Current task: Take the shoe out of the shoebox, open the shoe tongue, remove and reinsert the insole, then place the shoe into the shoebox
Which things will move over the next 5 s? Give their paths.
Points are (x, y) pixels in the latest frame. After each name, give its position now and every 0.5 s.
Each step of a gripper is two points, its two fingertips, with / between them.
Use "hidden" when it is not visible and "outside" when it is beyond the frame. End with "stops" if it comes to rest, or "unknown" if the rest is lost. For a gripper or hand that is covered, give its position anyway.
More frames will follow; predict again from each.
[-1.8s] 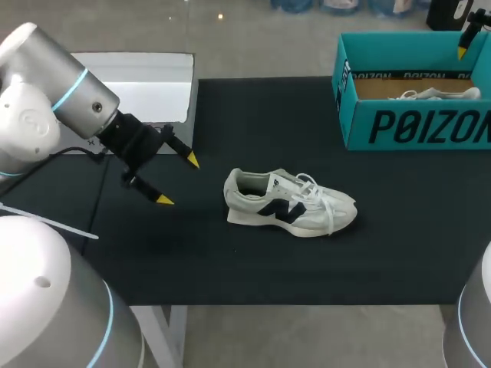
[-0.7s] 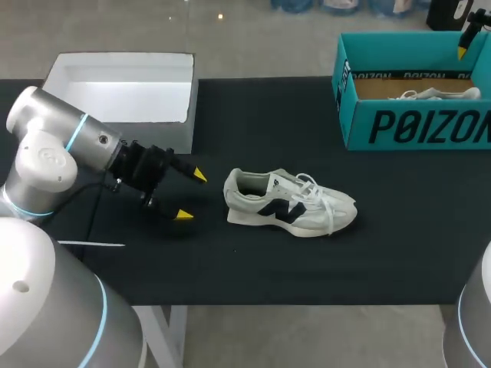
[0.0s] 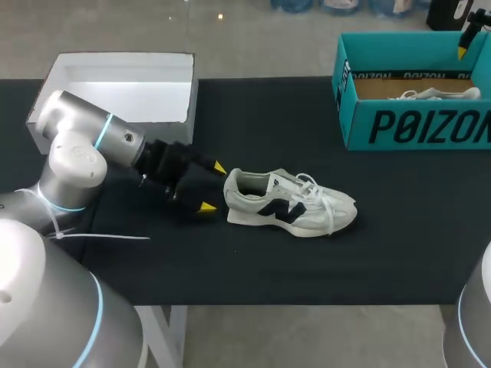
left gripper: (226, 174)/(217, 209) (234, 179)/(226, 217) (234, 183)/(227, 220) (235, 187)/(227, 224) (235, 191)/(228, 227) (238, 189)/(232, 224) (242, 188)/(237, 222) (244, 188)/(240, 220) stops
right gripper: (460, 61)/(489, 76) (460, 61)/(489, 76) (460, 61)/(489, 76) (460, 61)/(489, 76) (460, 61)/(489, 76) (460, 61)/(489, 76) (460, 61)/(489, 76) (460, 61)/(489, 76) (460, 61)/(489, 76) (460, 61)/(489, 76) (433, 62)/(474, 76)

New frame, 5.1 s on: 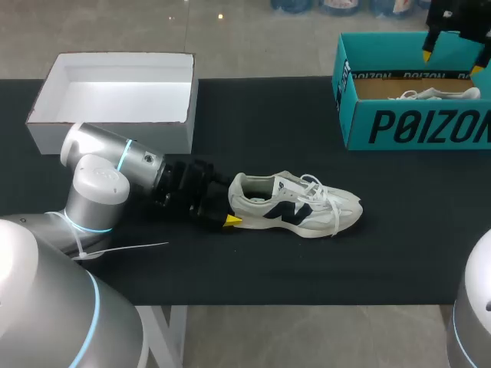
right gripper: (426, 63)/(470, 76) (346, 123)/(394, 129) (320, 149)/(365, 150) (303, 168)/(349, 168) (277, 183)/(322, 183) (262, 190)/(304, 189) (272, 191)/(304, 190) (296, 186)/(310, 187) (322, 184)/(327, 186) (336, 184)/(343, 188) (334, 177)/(353, 183)

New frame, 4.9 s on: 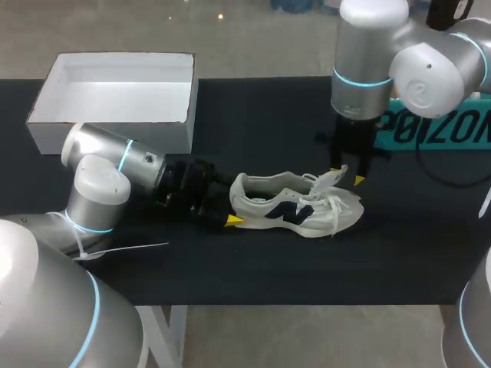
right gripper: (338, 177)/(354, 186) (317, 177)/(345, 175) (297, 177)/(336, 164) (287, 184)/(315, 166) (280, 194)/(292, 171) (283, 189)/(286, 180) (285, 190)/(287, 184) (288, 186)/(290, 177) (285, 192)/(287, 180) (285, 204)/(288, 190) (286, 204)/(288, 187)

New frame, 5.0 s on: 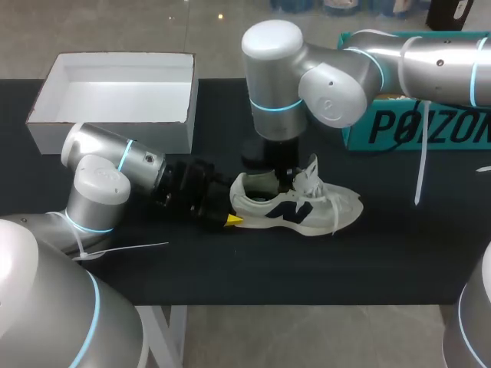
black insole: (296, 209) (296, 209) (296, 211) (296, 212) (295, 209) (297, 200) (300, 193) (302, 184) (285, 183) (274, 174) (267, 169)
right gripper: (286, 204)/(288, 187) (285, 207)/(287, 190) (283, 208)/(285, 192) (281, 204)/(283, 196) (280, 197)/(282, 193) (285, 181)/(286, 177) (298, 172)/(299, 168) (300, 169)/(301, 165) (280, 168)/(281, 165) (272, 160)/(273, 156) (266, 157)/(269, 151)

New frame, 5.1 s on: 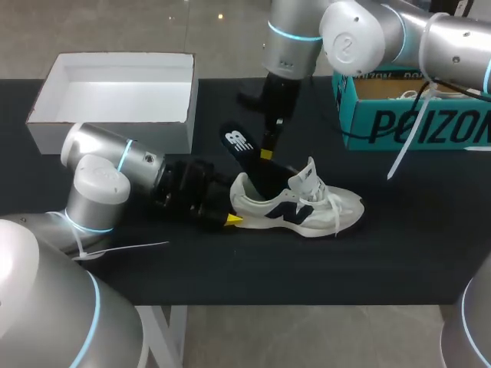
black insole: (267, 169) (267, 169) (267, 169) (265, 148) (268, 114) (279, 100) (287, 100) (297, 107) (311, 97) (320, 81) (315, 69)
right gripper: (265, 159)/(269, 151) (262, 171)/(269, 156) (263, 172)/(269, 160) (262, 145)/(264, 142) (264, 110)/(267, 107) (275, 98)/(277, 95) (285, 99)/(288, 97) (296, 104)/(298, 102) (311, 92)/(314, 92) (322, 78)/(324, 78) (316, 64)/(318, 65)

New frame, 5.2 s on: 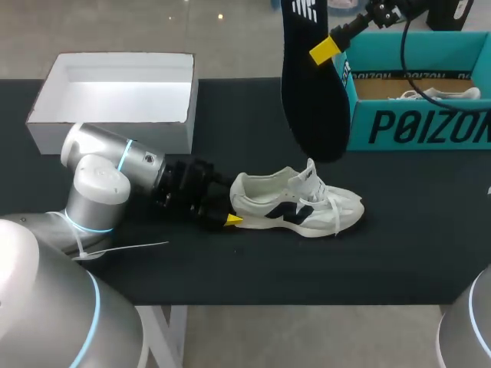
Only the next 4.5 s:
black insole: (313, 64) (313, 64) (313, 64) (313, 64) (313, 64) (309, 64) (303, 65) (298, 65) stops
left gripper: (247, 190)/(244, 220) (241, 187)/(236, 219) (231, 181)/(222, 216) (236, 170)/(224, 203) (240, 168)/(227, 201) (240, 168)/(227, 202) (240, 168)/(227, 202) (241, 167)/(228, 201) (260, 156)/(249, 188) (274, 156)/(266, 186)
right gripper: (314, 59)/(316, 60) (314, 59)/(316, 60) (313, 59)/(315, 60) (313, 59)/(315, 60) (313, 59)/(315, 60) (310, 59)/(312, 60) (304, 58)/(306, 59) (299, 57)/(302, 59) stops

